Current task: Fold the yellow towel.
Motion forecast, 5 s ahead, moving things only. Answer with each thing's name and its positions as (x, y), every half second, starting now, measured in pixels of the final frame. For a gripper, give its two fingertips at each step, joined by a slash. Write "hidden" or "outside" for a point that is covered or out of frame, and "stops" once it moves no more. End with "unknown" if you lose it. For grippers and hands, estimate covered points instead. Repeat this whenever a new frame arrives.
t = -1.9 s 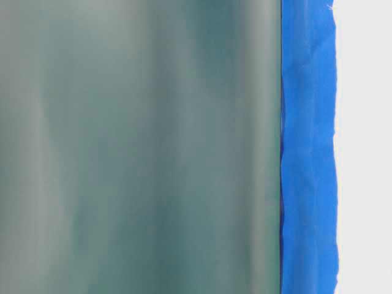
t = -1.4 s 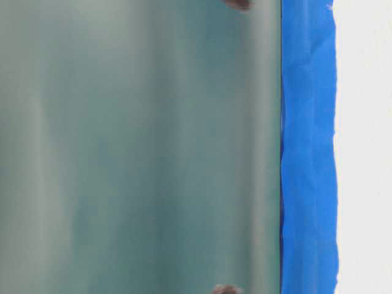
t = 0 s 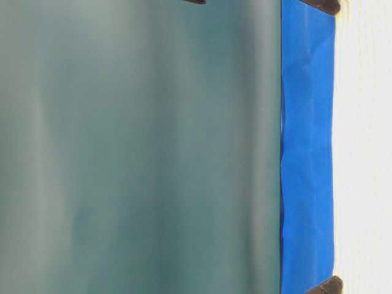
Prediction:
yellow checked towel: (363, 147) (356, 146) (348, 146) (364, 143) (380, 140) (389, 138) stops
left gripper: (341, 281)/(337, 277) (326, 284)/(322, 280) (311, 287)/(307, 283) outside outside outside outside outside outside outside outside
right gripper: (335, 13)/(339, 9) (315, 13)/(320, 8) (295, 12)/(301, 7) outside outside outside outside outside outside outside outside

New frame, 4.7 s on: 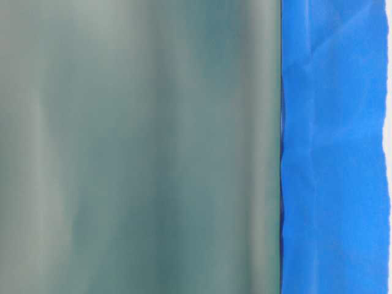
yellow checked towel: (389, 138) (380, 142) (342, 148) (320, 151) (323, 159) (324, 129) (326, 65) (325, 46) (337, 32) (334, 77) (341, 109)
left gripper: outside outside outside outside outside (294, 155)/(281, 147) (309, 28)/(293, 23) (303, 0)/(288, 0) outside (391, 31)/(385, 24) (391, 115)/(389, 107)
right gripper: outside outside outside outside (252, 30)/(257, 27) (238, 85)/(243, 80) (229, 105)/(233, 100) (233, 83)/(238, 78) outside (251, 118)/(256, 113) (262, 146)/(267, 141)

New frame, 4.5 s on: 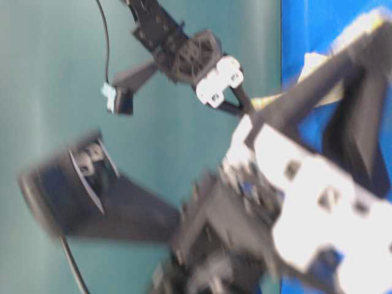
yellow checked towel: (334, 77) (341, 108) (348, 136) (351, 156) stops
left gripper: (391, 29)/(385, 22) (391, 113)/(389, 105) (391, 196)/(391, 178) (388, 246)/(380, 234) (338, 253)/(324, 239) (287, 259)/(268, 244) (278, 216)/(268, 209) (312, 191)/(307, 185) (319, 187)/(315, 182) (318, 189)/(314, 184) (323, 193)/(318, 188)
right gripper: (251, 118)/(256, 113) (262, 145)/(266, 140) (271, 168)/(276, 164) (269, 153)/(276, 148) (260, 123)/(268, 117) (252, 92)/(261, 85) (267, 109)/(275, 104) (310, 124)/(314, 119) (316, 124)/(320, 119) (313, 119)/(318, 114) (314, 110)/(320, 104)

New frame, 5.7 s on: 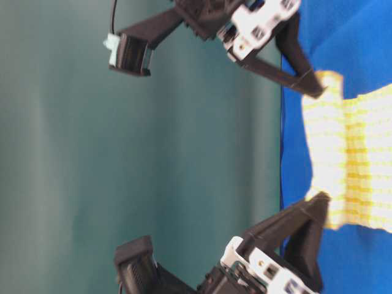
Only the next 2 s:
yellow checked towel: (352, 154) (373, 141) (378, 150) stops
left gripper: (330, 198)/(323, 193) (381, 217)/(367, 214) (391, 229)/(391, 223) (391, 236)/(391, 228) outside
right gripper: (316, 97)/(323, 90) (369, 75)/(378, 66) (391, 72)/(391, 60) (371, 65)/(372, 57) (268, 13)/(274, 10)

